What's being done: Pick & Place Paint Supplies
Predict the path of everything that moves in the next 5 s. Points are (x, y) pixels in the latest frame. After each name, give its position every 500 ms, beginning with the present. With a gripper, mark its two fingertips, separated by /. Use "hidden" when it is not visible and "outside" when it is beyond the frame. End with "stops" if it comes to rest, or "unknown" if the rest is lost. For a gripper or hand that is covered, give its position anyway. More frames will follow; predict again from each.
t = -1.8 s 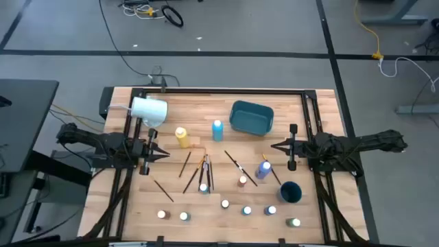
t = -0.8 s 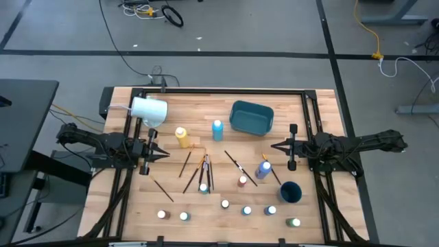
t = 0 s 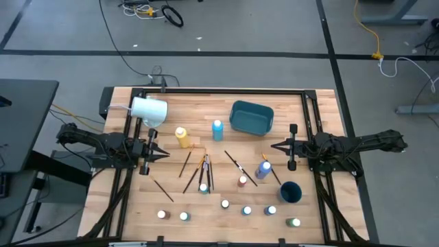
robot's left gripper: (170, 155)/(170, 156) (170, 155)/(170, 156) (170, 155)/(170, 156) (170, 155)/(170, 156) (170, 155)/(170, 156) (170, 155)/(170, 156) (170, 155)/(170, 156) (170, 154)/(170, 156) (169, 143)/(169, 145) (165, 132)/(165, 140) (163, 131)/(162, 140)
robot's right gripper: (271, 146)/(271, 146) (271, 146)/(271, 146) (271, 146)/(271, 146) (271, 146)/(271, 146) (271, 146)/(271, 146) (271, 142)/(271, 142) (271, 144)/(271, 143) (280, 157)/(280, 156) (290, 114)/(291, 114) (291, 118)/(291, 117) (288, 130)/(289, 127)

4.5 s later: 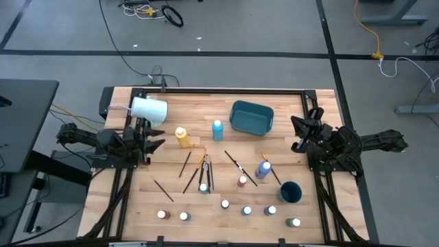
purple paint bottle: (263, 170) (263, 170) (263, 170) (263, 170) (263, 170) (263, 170) (256, 154) (253, 137) (263, 119) (266, 118) (268, 116)
robot's left gripper: (165, 132)/(165, 140) (163, 131)/(162, 140) (180, 130)/(181, 139) (188, 132)/(189, 140) stops
robot's right gripper: (291, 118)/(291, 117) (288, 130)/(289, 127) (276, 136)/(276, 127) (261, 158)/(259, 150) (260, 172)/(256, 164) (258, 174)/(254, 167) (254, 166)/(252, 161) (247, 120)/(249, 115) (261, 105)/(265, 102) (265, 105)/(269, 103) (265, 100)/(269, 98)

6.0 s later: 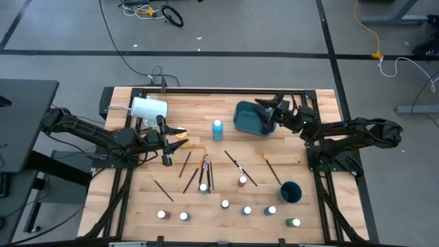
light blue paint bottle: (217, 130) (217, 130) (217, 130) (217, 130) (218, 130) (224, 120) (244, 108) (250, 110) (255, 111) (257, 110) (259, 110)
robot's right gripper: (251, 108)/(254, 101) (233, 126)/(234, 117) (213, 128)/(215, 120) (214, 126)/(217, 116) (216, 125)/(218, 120) (223, 115)/(225, 110) (245, 100)/(249, 96) (251, 101)/(255, 98) (254, 104)/(259, 101) (255, 104)/(260, 100) (258, 101)/(264, 97)

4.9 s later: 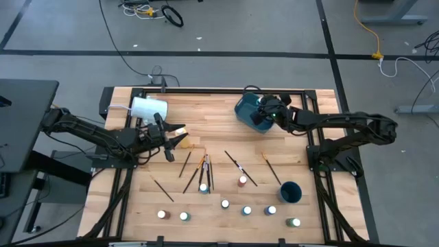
yellow paint bottle: (182, 137) (182, 137) (182, 137) (182, 137) (183, 137) (187, 136) (204, 131) (221, 132) (224, 133) (224, 132) (225, 130)
robot's left gripper: (186, 125)/(188, 133) (186, 125)/(188, 133) (187, 128)/(189, 136) (182, 124)/(187, 132) (182, 126)/(188, 134) (186, 126)/(190, 130) (203, 117)/(206, 122) (225, 122)/(227, 128) (227, 123)/(229, 129) (227, 122)/(229, 128) (228, 120)/(230, 126)
robot's right gripper: (258, 101)/(263, 98) (259, 99)/(266, 94) (241, 126)/(243, 119) (235, 136)/(236, 129) (235, 137)/(236, 130) (235, 137)/(237, 130) (237, 136)/(239, 129) (235, 143)/(236, 134) (231, 138)/(232, 127) (223, 135)/(226, 122) (222, 134)/(224, 124)

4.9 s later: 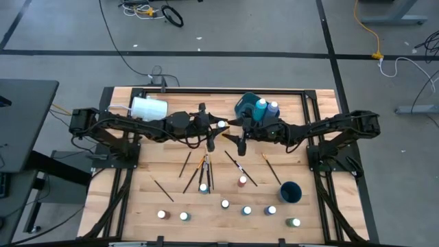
yellow paint bottle: (224, 131) (228, 125) (232, 119) (232, 118) (231, 120) (229, 121) (230, 122) (229, 125) stops
robot's left gripper: (228, 120)/(229, 126) (229, 120)/(230, 125) (212, 113)/(215, 124) (229, 122)/(230, 134) (229, 117)/(231, 130) (229, 116)/(231, 129) (229, 119)/(230, 129) stops
robot's right gripper: (222, 134)/(225, 123) (223, 133)/(224, 124) (232, 119)/(235, 110) (233, 121)/(235, 112) (232, 124)/(234, 115) (228, 124)/(230, 114) (229, 123)/(231, 112) (231, 124)/(233, 112) (223, 121)/(225, 109) (222, 123)/(223, 109) (217, 122)/(218, 111)

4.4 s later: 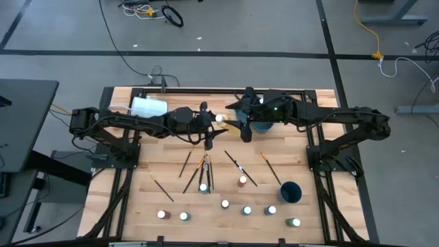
yellow paint bottle: (227, 126) (227, 126) (226, 126) (235, 119) (242, 110) (245, 98) (250, 95) (251, 94) (246, 104) stops
robot's left gripper: (227, 120)/(228, 129) (227, 119)/(228, 129) (227, 120)/(228, 129) (222, 114)/(226, 125) stops
robot's right gripper: (223, 121)/(225, 108) (217, 123)/(218, 111) (217, 120)/(218, 114) (229, 115)/(232, 110) (235, 103)/(238, 99) (244, 86)/(248, 83) (248, 86)/(253, 83) (250, 83)/(255, 81) (249, 83)/(255, 80) (248, 85)/(254, 79) (242, 122)/(245, 116)

